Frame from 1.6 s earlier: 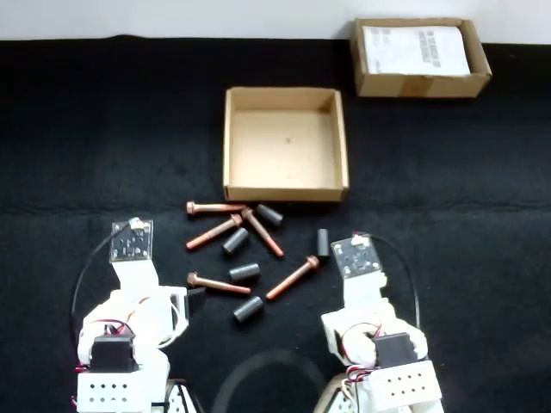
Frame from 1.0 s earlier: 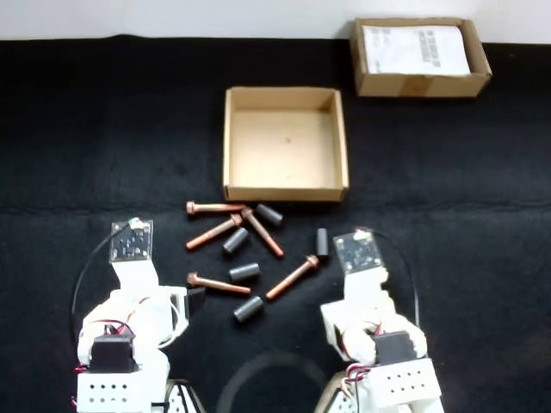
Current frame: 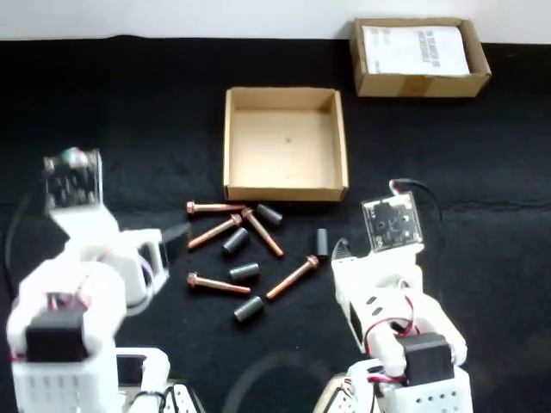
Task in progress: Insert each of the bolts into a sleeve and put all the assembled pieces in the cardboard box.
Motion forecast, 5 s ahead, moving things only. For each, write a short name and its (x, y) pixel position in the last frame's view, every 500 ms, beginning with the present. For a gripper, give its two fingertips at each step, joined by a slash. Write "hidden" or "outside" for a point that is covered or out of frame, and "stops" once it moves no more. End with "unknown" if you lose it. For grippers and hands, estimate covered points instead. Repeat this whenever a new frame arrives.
dark cylindrical sleeve: (323, 243) (323, 243) (323, 243) (323, 243) hidden (323, 243) (323, 243) (323, 229) (323, 205) (323, 183) (322, 187)
left gripper: (127, 234)/(189, 225) (156, 245)/(213, 240) (184, 256)/(236, 256) (185, 274)/(236, 274) (178, 274)/(228, 273) (179, 276)/(229, 275) (181, 281)/(231, 280) (182, 282)/(231, 281) (184, 281)/(231, 275) (190, 281)/(232, 259) (191, 281)/(231, 258)
right gripper: (341, 240)/(369, 237) (331, 240)/(362, 235) (320, 240)/(354, 233) (316, 241)/(348, 238) (283, 252)/(315, 250) (298, 253)/(328, 250) (312, 249)/(332, 247) (315, 231)/(330, 230) (316, 206)/(331, 204) (315, 182)/(330, 182) (314, 186)/(329, 186)

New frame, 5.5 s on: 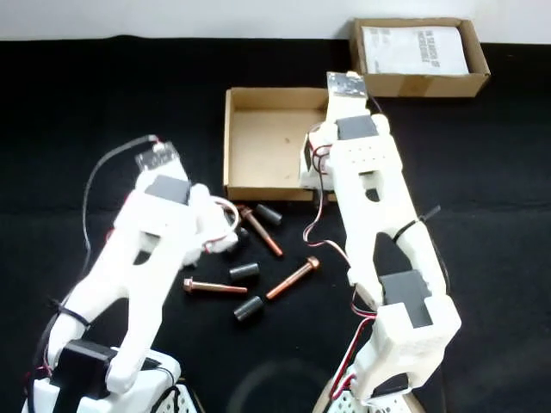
dark cylindrical sleeve: (319, 194) (321, 192) (321, 193) (320, 194) (320, 194) (320, 194) (320, 198) (317, 213) hidden hidden (272, 228)
copper bolt: (215, 286) (215, 286) (215, 286) (215, 286) (214, 288) (212, 287) (207, 268) (204, 248) (197, 212) (179, 189) (188, 197)
left gripper: (191, 268)/(232, 250) (173, 263)/(216, 245) (174, 281)/(218, 262) (176, 299)/(219, 279) (181, 299)/(214, 283) (190, 274)/(203, 267) (194, 254)/(205, 249) (196, 235)/(207, 231) (189, 202)/(201, 199) (172, 188)/(187, 186) (178, 198)/(197, 197)
right gripper: (313, 194)/(327, 193) (313, 191)/(329, 191) (313, 192)/(329, 192) (313, 193)/(328, 193) (313, 194)/(328, 194) (313, 194)/(328, 194) (312, 197)/(328, 197) (307, 209)/(322, 207) (296, 200)/(311, 196) (284, 219)/(300, 214) (260, 230)/(281, 221)

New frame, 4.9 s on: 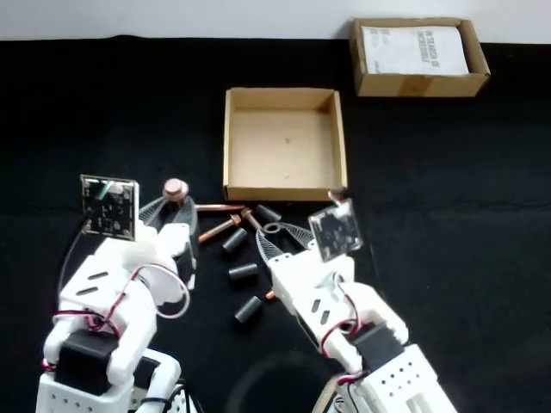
dark cylindrical sleeve: (273, 231) (269, 216) (269, 213) (269, 213) (269, 213) (271, 213) hidden hidden hidden (295, 236) (306, 217)
copper bolt: (176, 196) (235, 203) (250, 194) (253, 181) (256, 168) (264, 176) (270, 187) (276, 201) (279, 214) (293, 231) (306, 215)
left gripper: (168, 198)/(186, 197) (217, 196)/(239, 195) (233, 185)/(256, 185) (241, 171)/(263, 173) (249, 157)/(270, 161) (254, 168)/(275, 174) (261, 180)/(280, 187) (253, 187)/(296, 208) (213, 186)/(255, 205) (168, 197)/(182, 202) (161, 219)/(168, 219)
right gripper: (260, 231)/(282, 225) (258, 227)/(277, 206) (258, 226)/(276, 202) (258, 226)/(276, 202) (258, 225)/(276, 201) (261, 225)/(278, 202) (268, 223)/(283, 200) (268, 223)/(285, 200) (271, 226)/(289, 207) (280, 231)/(302, 226) (291, 211)/(316, 210)

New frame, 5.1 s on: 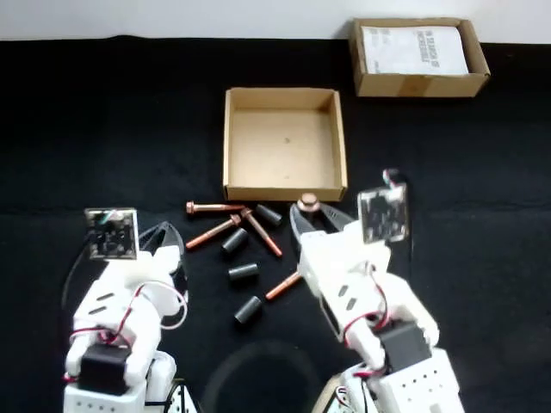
dark cylindrical sleeve: (308, 213) hidden hidden (293, 145) (292, 138) stops
copper bolt: (308, 210) (293, 160) (293, 154) (293, 148) (292, 139) stops
left gripper: (162, 224)/(168, 224) (171, 217)/(177, 217) (172, 223)/(178, 223) (172, 229)/(178, 229) (172, 230)/(178, 230) (140, 232)/(149, 232) (114, 240)/(125, 240) (107, 251)/(118, 251) (110, 251)/(129, 248) (115, 248)/(145, 243) (121, 246)/(161, 240)
right gripper: (294, 206)/(319, 205) (281, 158)/(306, 157) (283, 153)/(304, 151) (285, 147)/(302, 146) (282, 134)/(306, 132) (280, 111)/(313, 108) (294, 149)/(328, 147) (319, 231)/(350, 235) (299, 265)/(329, 268) (268, 287)/(298, 288) (239, 308)/(268, 307)

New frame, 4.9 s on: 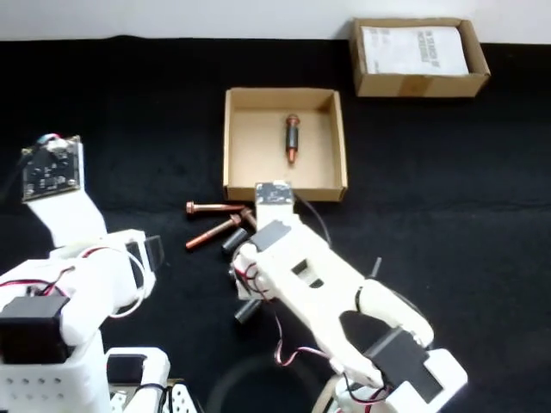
dark cylindrical sleeve: (248, 309) (233, 323) (232, 325) (232, 325) hidden hidden hidden (244, 206) hidden hidden hidden
left gripper: (119, 245)/(158, 238) (128, 249)/(168, 244) (131, 246)/(171, 241) (138, 243)/(176, 238) (142, 250)/(180, 245) (142, 250)/(180, 245) (142, 251)/(180, 247) (151, 257)/(188, 255) (199, 259)/(233, 267) (247, 261)/(278, 278) (274, 261)/(303, 283)
right gripper: (243, 304)/(273, 303) (225, 317)/(253, 316) (216, 311)/(246, 309) (209, 329)/(240, 326) (215, 331)/(242, 327) (220, 328)/(237, 328) (224, 296)/(240, 299) (250, 193)/(265, 199) (319, 151)/(336, 157) (388, 110)/(406, 114) (412, 141)/(429, 145)

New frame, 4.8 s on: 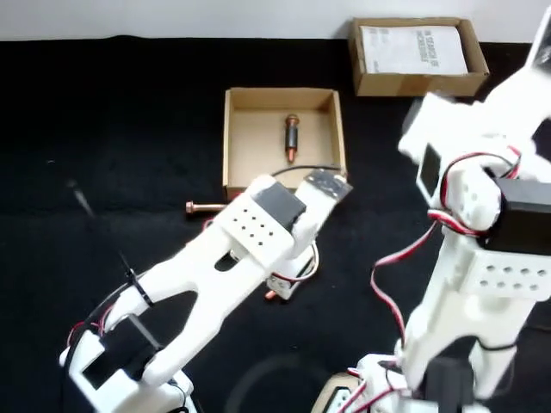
copper bolt: (293, 278) (293, 278) (293, 278) (293, 278) (293, 278) (290, 273) (287, 268) hidden (285, 197) (261, 165) (242, 160)
left gripper: (270, 265)/(300, 286) (280, 254)/(308, 278) (278, 251)/(305, 271) (286, 253)/(310, 273) (291, 255)/(310, 275) (294, 256)/(307, 272) (296, 257)/(304, 268) (310, 241)/(319, 249) (284, 180)/(295, 184) (255, 153)/(269, 155) (233, 156)/(251, 159)
right gripper: (413, 106)/(432, 110) (409, 193)/(425, 198) (408, 210)/(424, 216) (408, 210)/(424, 216) (407, 212)/(422, 218) (406, 213)/(422, 219) (406, 213)/(422, 219) (386, 229)/(402, 234) (356, 227)/(371, 230) (314, 203)/(332, 206) (277, 181)/(300, 183)

